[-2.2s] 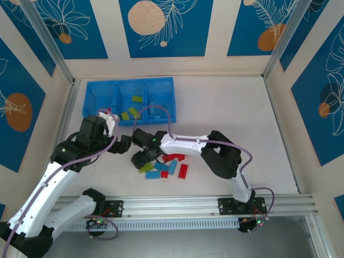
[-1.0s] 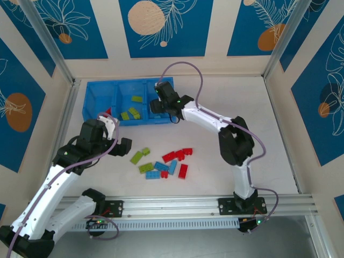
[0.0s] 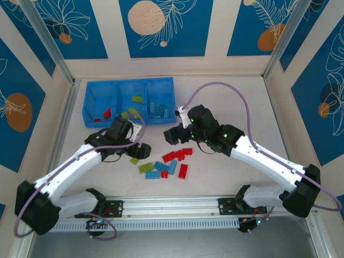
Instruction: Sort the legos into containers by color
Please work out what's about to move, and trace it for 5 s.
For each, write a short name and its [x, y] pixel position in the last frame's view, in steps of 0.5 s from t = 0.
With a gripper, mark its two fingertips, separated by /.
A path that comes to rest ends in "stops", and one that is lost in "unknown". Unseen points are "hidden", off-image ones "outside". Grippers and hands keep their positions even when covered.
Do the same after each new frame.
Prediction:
red lego brick: [187, 152] [187, 152] [187, 152] [187, 152] [187, 152] [187, 152] [187, 152] hidden hidden hidden [102, 117]
robot's left gripper: [133, 146]/[148, 151] [141, 151]/[152, 156] [145, 151]/[148, 152] [132, 109]/[135, 110] [124, 95]/[135, 94] [143, 124]/[155, 129] [181, 147]/[189, 158] [187, 148]/[191, 155] [184, 142]/[186, 145] [107, 97]/[111, 96] [96, 105]/[106, 101]
robot's right gripper: [166, 132]/[180, 124] [174, 143]/[188, 137] [174, 144]/[189, 138] [175, 144]/[189, 138] [181, 144]/[198, 139] [185, 148]/[202, 148] [208, 136]/[223, 143] [211, 140]/[226, 148] [210, 141]/[225, 149] [209, 139]/[223, 146] [199, 142]/[214, 147]

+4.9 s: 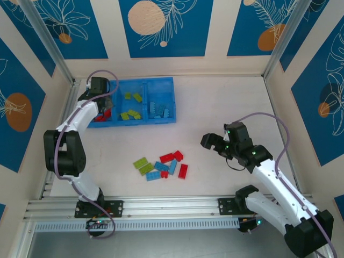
long blue lego brick: [173, 167] [173, 167] [173, 167] [173, 167] [174, 167] hidden [160, 107] stops
robot's left gripper: [96, 106]/[105, 103] [122, 107]/[134, 106] [125, 134]/[140, 141] [125, 135]/[140, 143] [124, 135]/[139, 144] [121, 135]/[137, 143] [120, 135]/[136, 144] [122, 135]/[140, 142] [159, 149]/[172, 160] [164, 152]/[172, 161] [163, 156]/[168, 162]
robot's right gripper: [204, 141]/[218, 147] [165, 154]/[181, 149] [170, 167]/[179, 166] [169, 167]/[177, 166] [171, 167]/[177, 167] [169, 144]/[173, 144] [154, 101]/[160, 100] [158, 100]/[167, 99] [194, 133]/[207, 131] [198, 138]/[212, 137] [197, 139]/[211, 138]

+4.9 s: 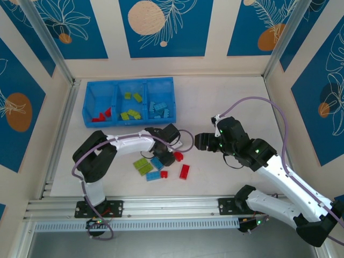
long green lego brick: [146, 169] [146, 169] [146, 169] [146, 169] [146, 169] [144, 170] [138, 172] stops
long red lego brick: hidden hidden [138, 111] hidden hidden hidden [102, 107] stops
long blue lego brick: [157, 163] [157, 163] [157, 163] [157, 163] [157, 163] [157, 163] hidden hidden hidden hidden [160, 95]
robot's left gripper: [164, 156]/[169, 162] [162, 148]/[165, 152] [108, 106]/[114, 105] [90, 106]/[99, 101] [110, 102]/[121, 100] [113, 129]/[128, 132] [112, 130]/[127, 133] [111, 131]/[126, 135] [108, 132]/[123, 135] [123, 147]/[138, 148] [127, 165]/[146, 162]
robot's right gripper: [197, 139]/[212, 138] [194, 140]/[207, 139] [185, 140]/[197, 139] [183, 140]/[195, 139] [160, 151]/[173, 145] [152, 167]/[162, 159] [156, 167]/[162, 163] [154, 133]/[158, 130] [153, 94]/[162, 91] [151, 104]/[163, 98] [169, 130]/[183, 123]

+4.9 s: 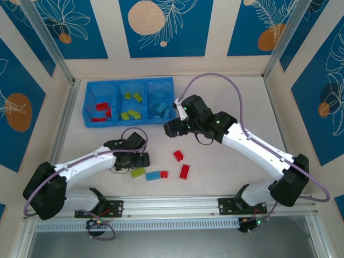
red lego brick: [178, 156] [178, 156] [178, 156] [178, 156] [178, 156] [178, 156] [178, 156] [179, 157] [150, 136] [119, 114] [101, 97]
robot's left gripper: [125, 165]/[145, 162] [132, 162]/[148, 162] [139, 161]/[145, 160] [139, 153]/[144, 153] [124, 104]/[130, 102] [123, 100]/[134, 97] [166, 143]/[179, 143] [174, 156]/[184, 155] [176, 149]/[181, 149] [112, 106]/[117, 104] [95, 95]/[104, 89]
robot's right gripper: [167, 127]/[182, 121] [168, 130]/[182, 124] [167, 132]/[182, 125] [168, 132]/[182, 126] [169, 132]/[184, 126] [179, 138]/[195, 134] [207, 134]/[222, 138] [208, 139]/[223, 143] [203, 143]/[218, 146] [197, 144]/[212, 146] [193, 142]/[208, 142]

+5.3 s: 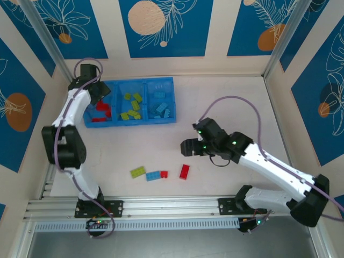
long blue lego brick: [153, 176] [153, 176] hidden [156, 174] hidden hidden [159, 99] stops
robot's left gripper: [98, 98]/[106, 92] [121, 116]/[133, 116] [115, 129]/[129, 132] [115, 130]/[129, 132] [117, 131]/[132, 133] [115, 132]/[131, 133] [123, 149]/[140, 151] [130, 172]/[150, 167] [129, 177]/[144, 172] [132, 161]/[143, 157] [124, 108]/[134, 102]
robot's right gripper: [184, 148]/[199, 146] [158, 182]/[166, 168] [151, 180]/[154, 169] [156, 176]/[157, 171] [158, 114]/[162, 112] [154, 96]/[162, 93] [157, 102]/[167, 98] [166, 119]/[178, 113] [165, 122]/[178, 116] [158, 146]/[169, 137] [166, 157]/[176, 149]

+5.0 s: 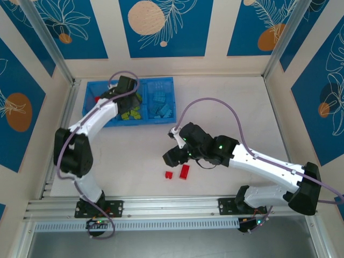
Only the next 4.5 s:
small red lego brick: [169, 175] [169, 175] [169, 175] [169, 175] hidden hidden hidden [110, 98] stops
robot's left gripper: [124, 108]/[134, 102] [122, 99]/[135, 92] [153, 141]/[167, 142] [163, 169]/[176, 174] [165, 174]/[172, 177] [154, 150]/[159, 150] [105, 107]/[110, 104] [98, 93]/[107, 86] [139, 120]/[151, 117] [169, 164]/[183, 169]
robot's right gripper: [166, 157]/[176, 149] [171, 153]/[183, 146] [191, 134]/[202, 135] [196, 137]/[207, 139] [196, 138]/[208, 140] [186, 146]/[196, 145] [174, 149]/[185, 146] [174, 147]/[185, 143] [186, 135]/[197, 135] [202, 133]/[213, 136]

